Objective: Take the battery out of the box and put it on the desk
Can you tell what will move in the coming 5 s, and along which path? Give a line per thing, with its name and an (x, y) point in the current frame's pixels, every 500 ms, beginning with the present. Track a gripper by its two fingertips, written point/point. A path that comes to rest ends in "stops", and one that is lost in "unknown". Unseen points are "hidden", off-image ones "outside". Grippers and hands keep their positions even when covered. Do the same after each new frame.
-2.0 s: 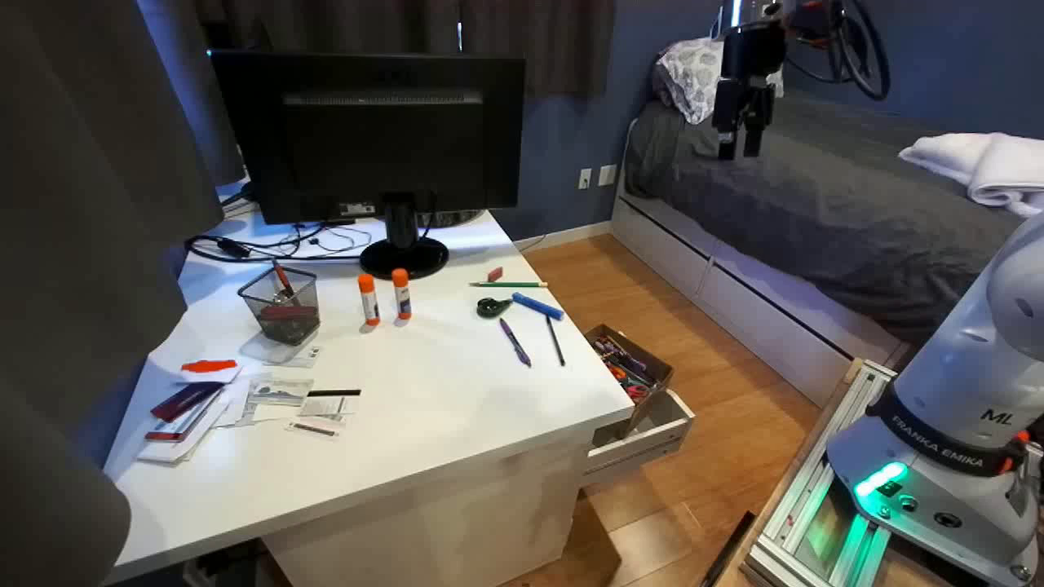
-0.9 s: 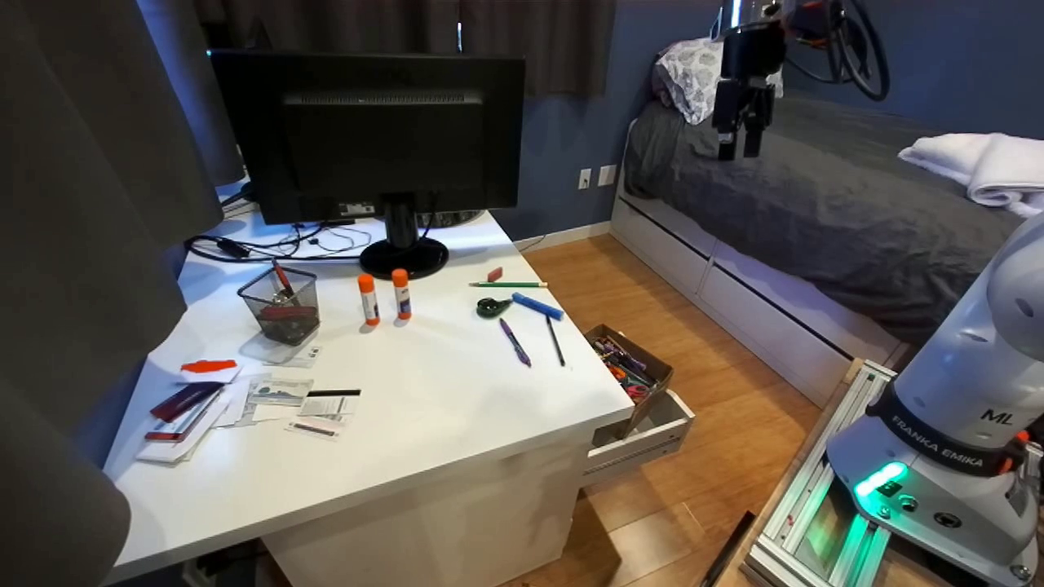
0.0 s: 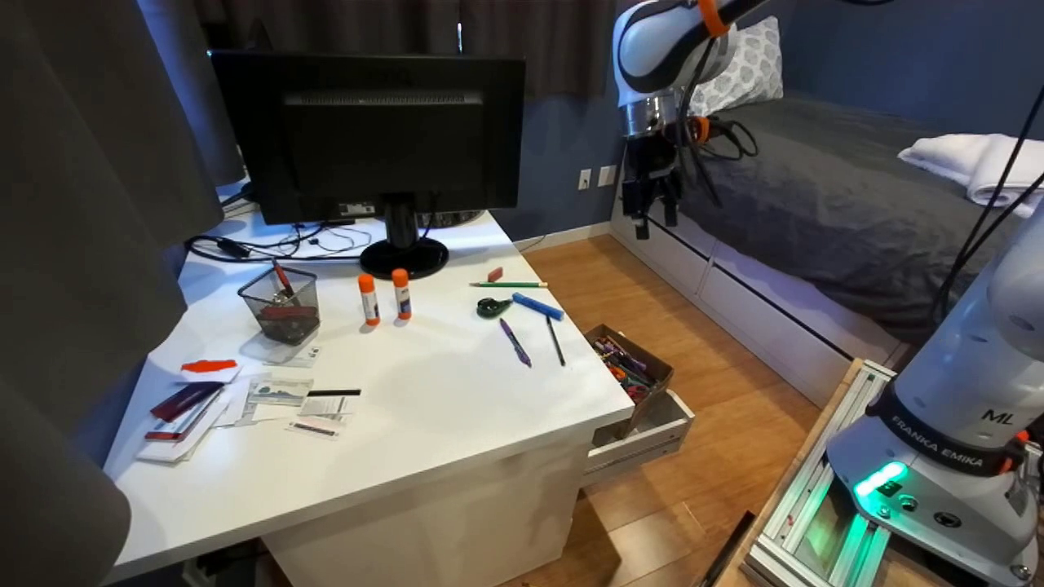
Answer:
gripper: (672, 225)/(645, 237) (663, 268)/(635, 283) (654, 283)/(626, 298) (650, 290)/(622, 305) (638, 326)/(612, 341) (620, 343)/(600, 354) (603, 352)/(590, 359) (599, 363)/(588, 369) (594, 369)/(585, 374) stops

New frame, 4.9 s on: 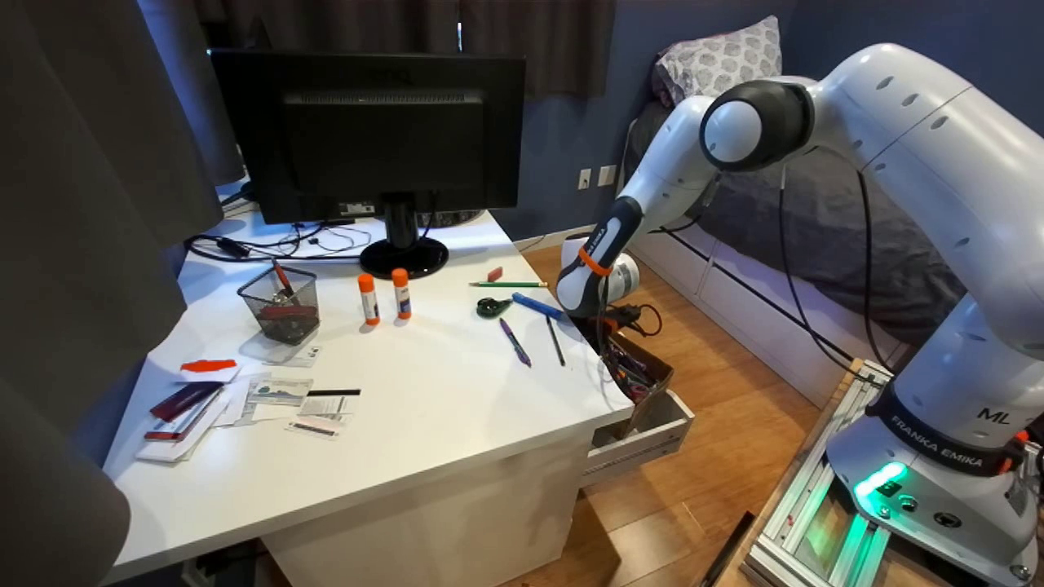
small black and white battery: hidden hidden hidden hidden (601, 330) (603, 312) (598, 305) (558, 299) (535, 301) (529, 306) (524, 312)
gripper: (588, 373)/(583, 377) (587, 374)/(585, 375) (590, 363)/(589, 364) (605, 351)/(603, 352) (617, 326)/(616, 328) (617, 306)/(617, 307) (617, 307)/(616, 308) (570, 292)/(570, 293) (552, 304)/(552, 306) (547, 302)/(546, 304) (539, 314)/(539, 316)

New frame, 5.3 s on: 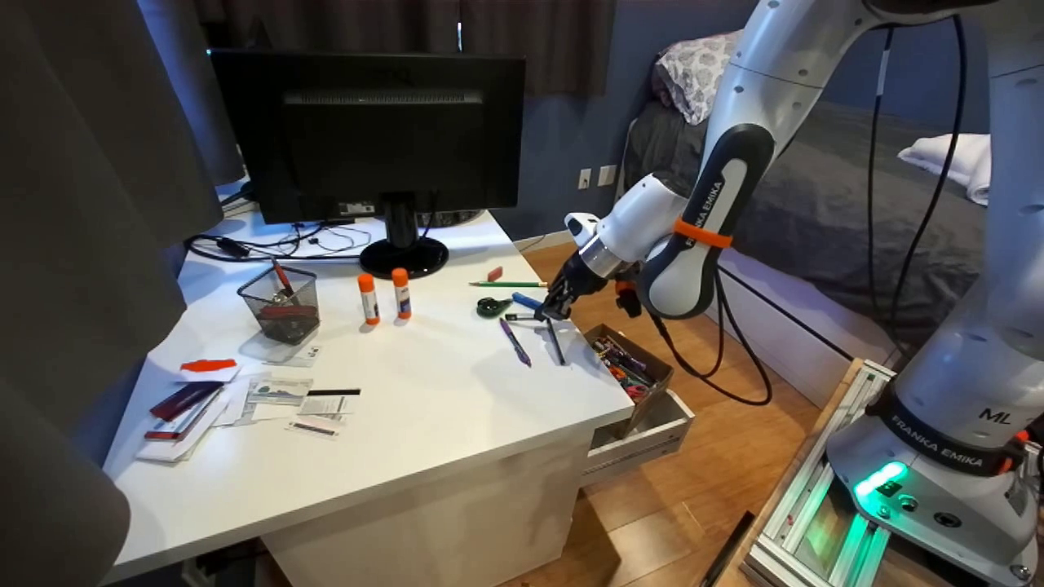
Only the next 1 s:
gripper: (538, 317)/(537, 319) (538, 313)/(536, 325) (550, 293)/(544, 320)

